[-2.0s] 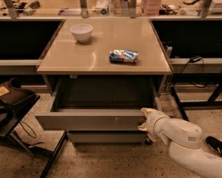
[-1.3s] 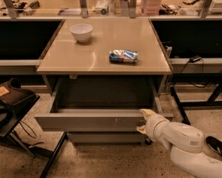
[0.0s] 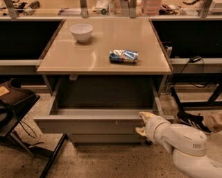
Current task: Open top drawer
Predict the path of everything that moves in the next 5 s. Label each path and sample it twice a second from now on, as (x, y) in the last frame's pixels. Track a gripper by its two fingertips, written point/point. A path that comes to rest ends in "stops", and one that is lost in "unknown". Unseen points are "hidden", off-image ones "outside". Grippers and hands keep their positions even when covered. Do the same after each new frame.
gray drawer: (104, 103) (104, 103) (104, 104) (104, 105) (104, 105) (104, 105) (104, 106) (104, 106) (104, 107) stops
robot gripper: (140, 113)/(136, 129) (140, 114)/(136, 129) (140, 114)/(136, 129) (139, 116)/(136, 130) (139, 116)/(136, 130) (139, 116)/(136, 130) (139, 117)/(136, 130) (138, 118)/(136, 130) (137, 120)/(135, 130) (137, 121)/(135, 132) (137, 123)/(136, 133)

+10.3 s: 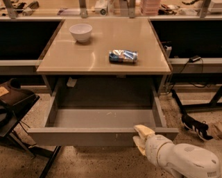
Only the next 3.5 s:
robot gripper: (135, 127)/(134, 137) (135, 129)/(134, 139) (134, 130)/(133, 140) (133, 131)/(132, 140) (131, 132)/(131, 140) (130, 133)/(130, 140) (130, 133)/(130, 140) (131, 132)/(130, 151)

